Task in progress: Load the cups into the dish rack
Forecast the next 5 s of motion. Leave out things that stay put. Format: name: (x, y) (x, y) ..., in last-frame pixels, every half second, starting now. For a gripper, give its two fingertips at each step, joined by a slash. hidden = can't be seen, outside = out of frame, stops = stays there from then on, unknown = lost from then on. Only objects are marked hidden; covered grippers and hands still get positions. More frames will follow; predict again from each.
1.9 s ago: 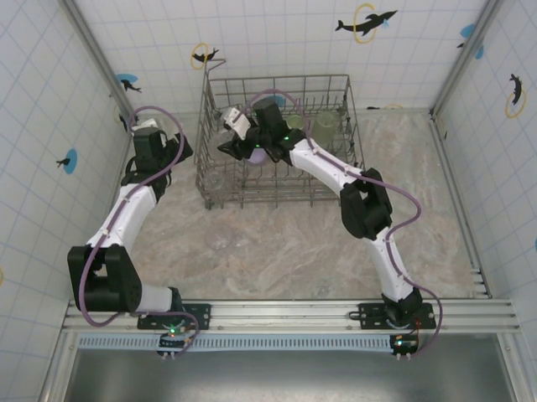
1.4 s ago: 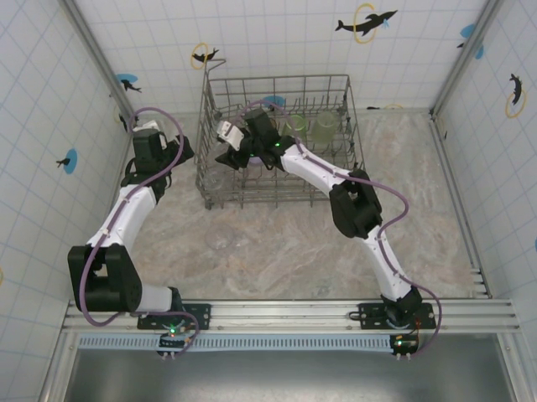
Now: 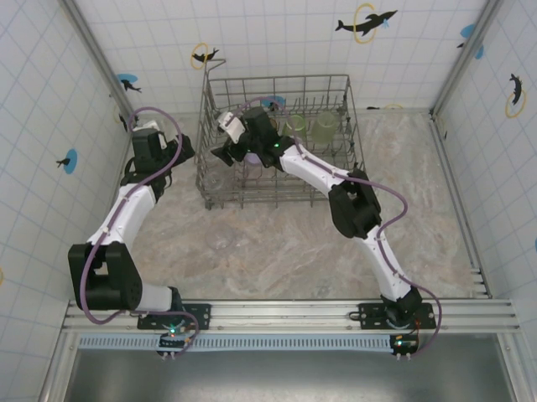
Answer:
clear plastic cup: (222, 240) (222, 240) (222, 240) (222, 240) (222, 240) (222, 240) (222, 240) (224, 237) (228, 223) (232, 200) (238, 173)
robot's left gripper: (163, 152)/(188, 139) (162, 153)/(187, 140) (159, 169)/(185, 154) (169, 198)/(194, 184) (185, 214)/(203, 203) (200, 229)/(212, 222) (208, 232)/(217, 229) (211, 231)/(212, 231) (213, 225)/(213, 225) (215, 202)/(215, 202) (217, 175)/(217, 175)
robot's right gripper: (213, 151)/(228, 129) (223, 118)/(246, 101) (248, 142)/(274, 129) (273, 166)/(300, 155) (283, 178)/(310, 169) (286, 183)/(312, 175) (283, 182)/(309, 175) (283, 182)/(309, 175) (286, 181)/(312, 175) (291, 179)/(317, 173) (292, 178)/(318, 174)

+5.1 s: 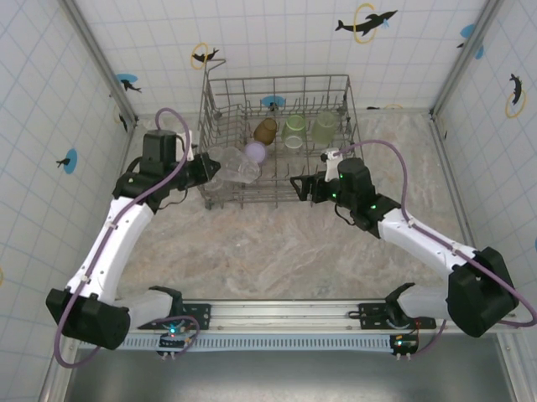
clear plastic cup: (239, 166) (242, 138) (245, 128) (249, 122) (251, 121) (254, 121) (257, 121) (258, 120) (255, 116) (250, 111) (245, 105)
robot's left gripper: (218, 166)/(219, 166) (223, 139)/(223, 139) (224, 131)/(224, 131) (230, 121)/(231, 121) (235, 126)/(235, 126) (236, 126)/(236, 126) (241, 128)/(241, 127) (242, 127)/(242, 127) (242, 126)/(242, 126) (238, 126)/(239, 123) (216, 119)/(219, 108)
robot's right gripper: (292, 179)/(317, 175) (284, 160)/(307, 155) (283, 145)/(300, 146) (279, 133)/(289, 136) (272, 118)/(276, 120) (264, 118)/(266, 121) (263, 112)/(261, 115) (266, 116)/(263, 120) (266, 119)/(264, 122) (261, 119)/(261, 121) (252, 111)/(258, 112)

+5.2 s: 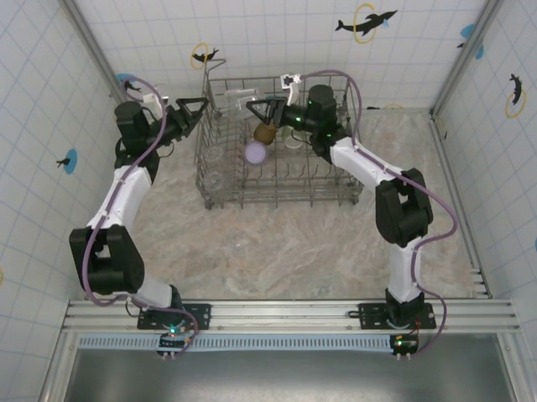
clear plastic cup: (243, 103) (240, 111) (232, 123) (225, 132) (226, 137) stops
robot's left gripper: (203, 112)/(208, 101) (168, 123)/(185, 107) (170, 136)/(189, 122) (174, 140)/(192, 126) (176, 141)/(194, 127) (194, 142)/(211, 131) (208, 141)/(218, 136) (206, 144)/(219, 137) stops
robot's right gripper: (248, 104)/(257, 103) (236, 114)/(251, 107) (229, 120)/(244, 111) (222, 132)/(236, 121) (222, 138)/(236, 126) (220, 141)/(234, 129) (223, 145)/(237, 132) (221, 145)/(237, 129) (218, 141)/(235, 127) (218, 123)/(237, 112) (226, 128)/(246, 118)

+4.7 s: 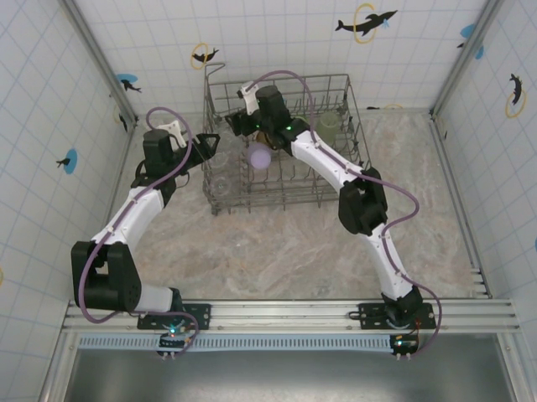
robot's left gripper: (204, 146)/(219, 137) (202, 147)/(219, 137) (202, 147)/(221, 136) (202, 147)/(221, 136) (202, 147)/(221, 137) (202, 146)/(221, 135) (202, 146)/(221, 135) (201, 145)/(221, 134) (195, 139)/(216, 127) (182, 107)/(205, 95) (217, 67)/(240, 62)
robot's right gripper: (226, 118)/(246, 107) (223, 132)/(243, 123) (223, 141)/(241, 133) (224, 146)/(242, 138) (226, 145)/(240, 139) (226, 142)/(236, 137) (222, 136)/(230, 132) (224, 133)/(238, 127) (221, 138)/(238, 130) (228, 117)/(251, 109) (275, 118)/(302, 110)

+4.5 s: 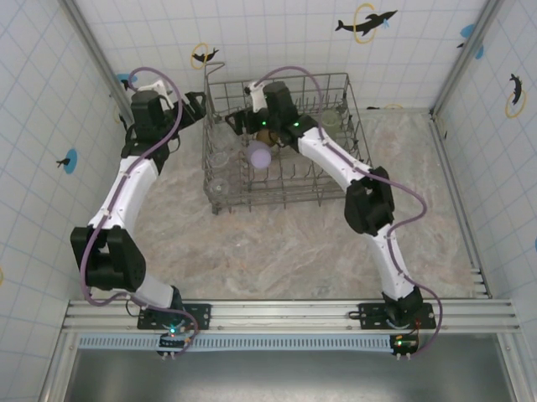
robot's left gripper: (182, 108)/(204, 96) (216, 67)/(240, 61) (239, 94)/(259, 95) (226, 115)/(250, 120) (220, 120)/(245, 127) (220, 131)/(238, 137) (219, 131)/(236, 137) (223, 130)/(234, 135) (223, 124)/(248, 129) (193, 98)/(225, 98) (191, 112)/(212, 112)
robot's right gripper: (227, 118)/(250, 110) (275, 117)/(301, 109) (313, 138)/(339, 135) (314, 147)/(340, 145) (315, 150)/(341, 148) (315, 147)/(340, 146) (312, 148)/(337, 146) (310, 149)/(335, 147) (278, 150)/(297, 138) (258, 147)/(272, 132) (251, 137)/(264, 120)

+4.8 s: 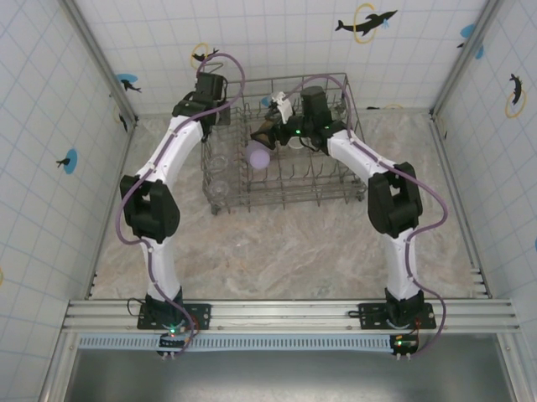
clear plastic cup: (222, 166) (226, 168) (231, 169) (236, 171) (244, 171) (247, 171) (248, 171) (249, 170) (249, 170) (246, 174) (245, 173)
clear plastic cup: (224, 142) (231, 145) (239, 149) (246, 152) (255, 153) (258, 153) (260, 153) (260, 147) (264, 126) (276, 97) (284, 102)
grey wire dish rack: (281, 143) (288, 150) (295, 157) (302, 163) (312, 169) (315, 170) (316, 170) (316, 168) (314, 160) (308, 152) (306, 148)
clear plastic cup: (222, 190) (223, 192) (224, 193) (226, 194) (232, 195) (235, 195) (235, 194) (237, 193) (241, 194) (247, 198) (247, 198)
lavender cup: (258, 155) (263, 161) (268, 166) (274, 172) (283, 176) (286, 176) (287, 176) (287, 174) (288, 170) (283, 164) (280, 162)
brown cup: (267, 133) (275, 139) (284, 145) (292, 152) (303, 157) (307, 157) (307, 157) (308, 156) (304, 150) (293, 142) (289, 140)
green translucent cup: (296, 132) (304, 142) (311, 152) (319, 162) (329, 169) (333, 170) (333, 170) (333, 167) (332, 158) (324, 142) (319, 139)
pale green tumbler: hidden hidden hidden (351, 162) hidden hidden hidden hidden (360, 158) (350, 141) (346, 136)
robot's left gripper: (192, 111)/(220, 112) (205, 112)/(206, 112) (211, 112)/(211, 112) (235, 115)/(235, 115) (249, 117)/(249, 117) (251, 116)/(252, 116) (253, 116)/(253, 116) (252, 114)/(253, 115) (247, 114)/(248, 114) (231, 118)/(231, 117) (206, 112)/(235, 105)
robot's right gripper: (251, 135)/(265, 118) (251, 138)/(264, 121) (250, 143)/(261, 123) (248, 146)/(258, 127) (253, 149)/(264, 136) (255, 149)/(264, 140) (257, 148)/(260, 144) (259, 150)/(259, 150) (264, 120)/(264, 120) (274, 106)/(274, 106) (289, 103)/(290, 102)

